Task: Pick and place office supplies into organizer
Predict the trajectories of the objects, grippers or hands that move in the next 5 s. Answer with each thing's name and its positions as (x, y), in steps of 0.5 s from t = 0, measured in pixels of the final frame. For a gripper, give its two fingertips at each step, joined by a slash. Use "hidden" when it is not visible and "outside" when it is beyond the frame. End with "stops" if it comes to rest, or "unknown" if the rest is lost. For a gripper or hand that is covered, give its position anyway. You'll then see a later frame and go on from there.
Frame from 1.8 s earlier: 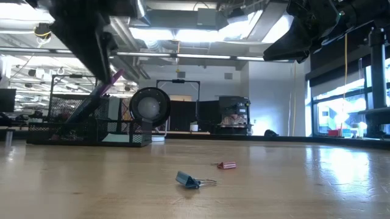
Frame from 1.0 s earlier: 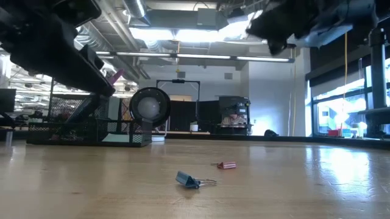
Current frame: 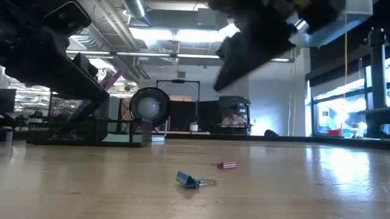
robot's left gripper: (107, 100)/(100, 97) (105, 102)/(98, 100) (105, 102)/(98, 99) (106, 102)/(98, 100) (106, 103)/(98, 101) (105, 104)/(97, 102) (105, 103)/(97, 103) stops
robot's right gripper: (220, 80)/(213, 85) (241, 97)/(234, 102) (242, 92)/(247, 104) (232, 115)/(237, 122) (208, 128)/(211, 131) (207, 125)/(220, 135) (218, 136)/(234, 142) (216, 154)/(233, 157) (218, 179)/(237, 178) (227, 184)/(246, 183) (230, 185)/(249, 184)

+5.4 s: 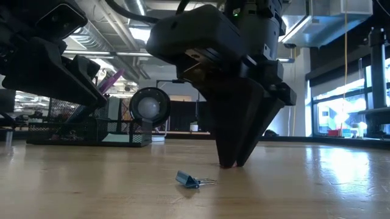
pink striped binder clip: (227, 165) (227, 165) (228, 164) (230, 163) hidden hidden hidden hidden hidden (71, 138) (70, 138)
robot's left gripper: (105, 106)/(96, 106) (105, 106)/(96, 106) (103, 86)/(94, 84) (81, 25)/(66, 15) outside outside outside outside outside outside (42, 48)/(21, 47)
robot's right gripper: (240, 186)/(251, 185) (241, 184)/(247, 182) (238, 182)/(243, 180) (226, 164)/(231, 163) (151, 135)/(159, 138) (58, 75)/(66, 79) (64, 117)/(71, 119) (65, 119)/(72, 122) (68, 129)/(75, 131) (64, 131)/(73, 133) (64, 130)/(73, 133)

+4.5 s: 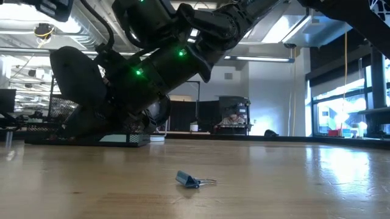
pink striped binder clip: (71, 138) (70, 138) (70, 138) (69, 137) (69, 136) (69, 136) (69, 136) (69, 136) (70, 136) (69, 131) (65, 114)
robot's left gripper: outside (42, 48)/(21, 47) (50, 89)/(34, 95) (63, 128)/(51, 136) (72, 125)/(61, 133) (72, 124)/(63, 131) (68, 128)/(67, 129) (66, 129)/(65, 130) (66, 129)/(66, 129) (67, 126)/(67, 126) (63, 111)/(63, 111)
robot's right gripper: (64, 131)/(73, 133) (64, 130)/(73, 133) (62, 129)/(71, 132) (60, 130)/(70, 133) (60, 129)/(70, 133) (60, 128)/(69, 132) (59, 128)/(68, 131) (58, 127)/(67, 131) (53, 128)/(64, 132) (64, 138)/(86, 144) (82, 126)/(102, 133)

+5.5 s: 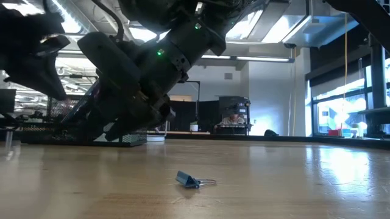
pink striped binder clip: (65, 101) (67, 112) (64, 136) stops
blue binder clip: (193, 180) (193, 180) (193, 180) (193, 180) (193, 180) (193, 180) (193, 180) (193, 180) (168, 165) (127, 141) (87, 116)
robot's left gripper: (65, 98)/(65, 98) (66, 109)/(66, 109) (63, 112)/(60, 115) (65, 103)/(60, 106) (63, 45)/(52, 40) (44, 53)/(31, 47) (41, 54)/(27, 47) (42, 54)/(27, 48) (42, 54)/(27, 48) (40, 53)/(25, 47) outside
robot's right gripper: (84, 128)/(104, 135) (84, 128)/(105, 136) (85, 130)/(106, 137) (88, 129)/(107, 136) (129, 98)/(136, 109) (162, 76)/(145, 96) (166, 138)/(152, 135) (195, 207)/(172, 183) (193, 202)/(179, 187) (172, 187)/(169, 182) (71, 109)/(76, 110)

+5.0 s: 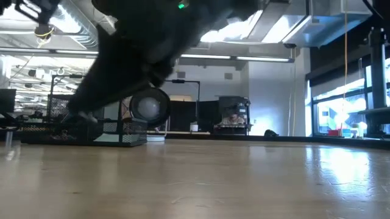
blue binder clip: (87, 116) hidden hidden hidden (64, 141) (62, 147) stops
robot's left gripper: outside outside outside outside outside outside outside outside (59, 7)/outside (106, 56)/(98, 47) (110, 95)/(105, 92)
robot's right gripper: (71, 109)/(76, 110) (63, 47)/(67, 49) (71, 76)/(75, 77) (62, 114)/(66, 115) (59, 118)/(66, 120) (54, 111)/(64, 113) (113, 43)/(117, 53) (194, 31)/(195, 35) (237, 51)/(239, 54) (259, 60)/(260, 64) (259, 56)/(260, 61)

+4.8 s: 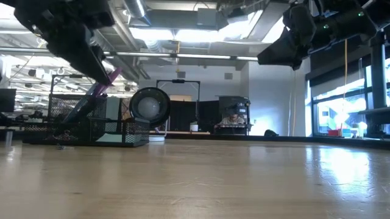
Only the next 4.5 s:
robot's left gripper: (108, 83)/(103, 79) (111, 99)/(107, 95) (112, 99)/(108, 96) (98, 96)/(96, 93) (93, 118)/(89, 115) (71, 129)/(71, 128) (66, 129)/(68, 130) (62, 130)/(64, 130) (58, 131)/(57, 131) (61, 137)/(60, 138)

